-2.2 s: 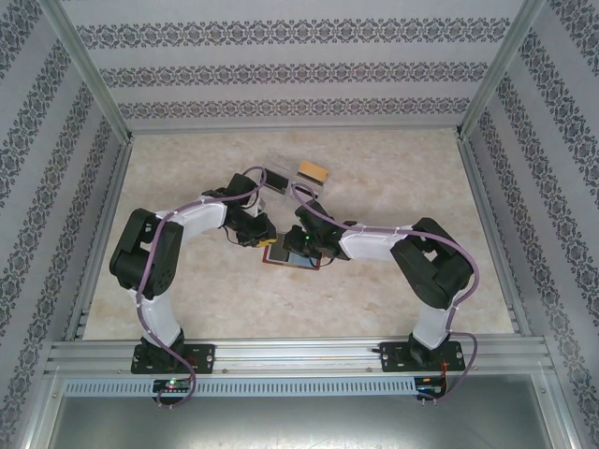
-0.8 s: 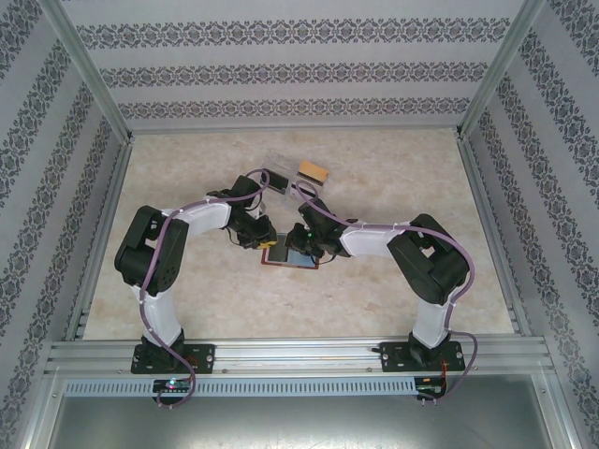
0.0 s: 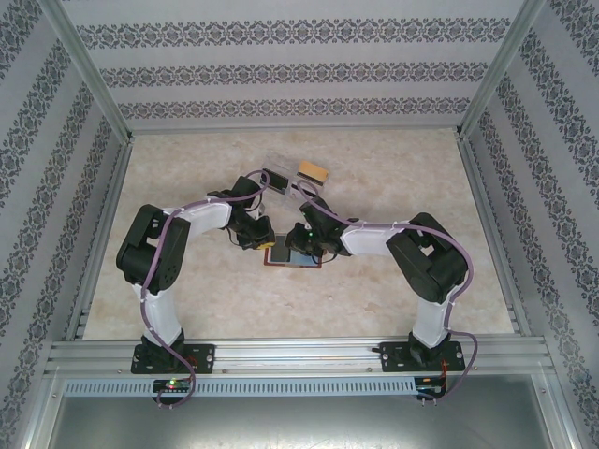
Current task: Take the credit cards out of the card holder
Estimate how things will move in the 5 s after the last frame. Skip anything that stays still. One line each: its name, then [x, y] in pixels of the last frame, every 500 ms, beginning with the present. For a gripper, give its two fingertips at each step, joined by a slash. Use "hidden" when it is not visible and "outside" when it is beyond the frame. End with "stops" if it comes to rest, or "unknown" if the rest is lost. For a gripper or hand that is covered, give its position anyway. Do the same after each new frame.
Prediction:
black credit card: [281, 249] [281, 248] [280, 248] [280, 248] [288, 248] [295, 246] [296, 245] [304, 236] [301, 225] [293, 219] [293, 209]
robot's left gripper: [271, 245]/[273, 244] [271, 245]/[272, 244] [271, 245]/[272, 244] [271, 245]/[272, 244] [270, 245]/[275, 243] [275, 238]/[280, 236] [285, 248]/[288, 247] [283, 246]/[286, 245] [273, 224]/[288, 213] [286, 217]/[294, 205] [291, 207]/[292, 207]
robot's right gripper: [288, 244]/[292, 246] [293, 245]/[295, 246] [290, 245]/[293, 246] [289, 245]/[290, 245] [298, 245]/[298, 245] [303, 241]/[303, 241] [304, 240]/[305, 240] [313, 232]/[313, 232] [308, 219]/[308, 219] [302, 213]/[302, 213] [303, 205]/[303, 206]

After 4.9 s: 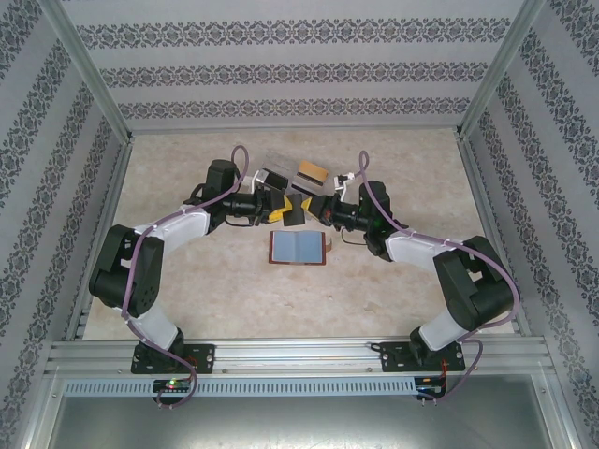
black credit card: [294, 210] [292, 205] [289, 203] [285, 206] hidden hidden hidden hidden hidden [276, 176] [276, 176]
robot's left gripper: [290, 211]/[292, 207] [291, 204]/[291, 204] [286, 200]/[286, 199] [246, 206]/[258, 188] [202, 226]/[220, 202] [195, 229]/[215, 207] [199, 231]/[217, 208] stops
robot's right gripper: [303, 206]/[303, 206] [300, 200]/[302, 205] [296, 206]/[296, 208] [294, 212]/[294, 213] [283, 186]/[284, 186] [276, 176]/[276, 175] [273, 183]/[273, 183] [279, 175]/[279, 175] [281, 177]/[281, 177] [280, 178]/[282, 174] [277, 178]/[287, 169]

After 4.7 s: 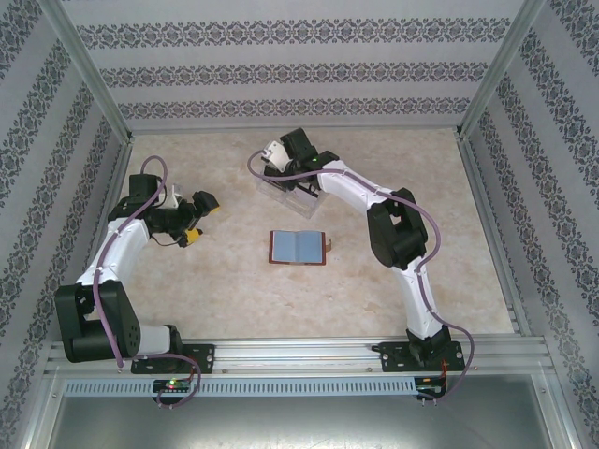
robot's left gripper: [202, 231]/[220, 209] [205, 232]/[221, 211] [247, 243]/[259, 235] [270, 245]/[278, 241] [273, 248]/[280, 246] [275, 249]/[280, 247] [277, 249]/[280, 248] [278, 249]/[280, 249] [273, 245]/[287, 240] [223, 206]/[254, 196] [155, 224]/[188, 210]
robot's right gripper: [280, 177]/[284, 171] [278, 192]/[294, 182] [305, 240]/[323, 240] [306, 239]/[323, 242] [308, 243]/[325, 246] [311, 247]/[324, 249] [312, 248]/[322, 249] [306, 247]/[312, 248] [302, 235]/[314, 237] [335, 193]/[368, 197] [410, 202]/[446, 212]

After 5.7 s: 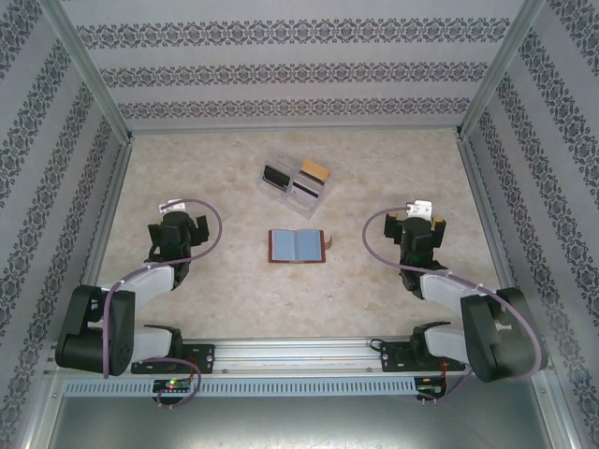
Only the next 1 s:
robot's left gripper: [163, 224]/[196, 219] [172, 212]/[205, 210] [178, 211]/[210, 211]

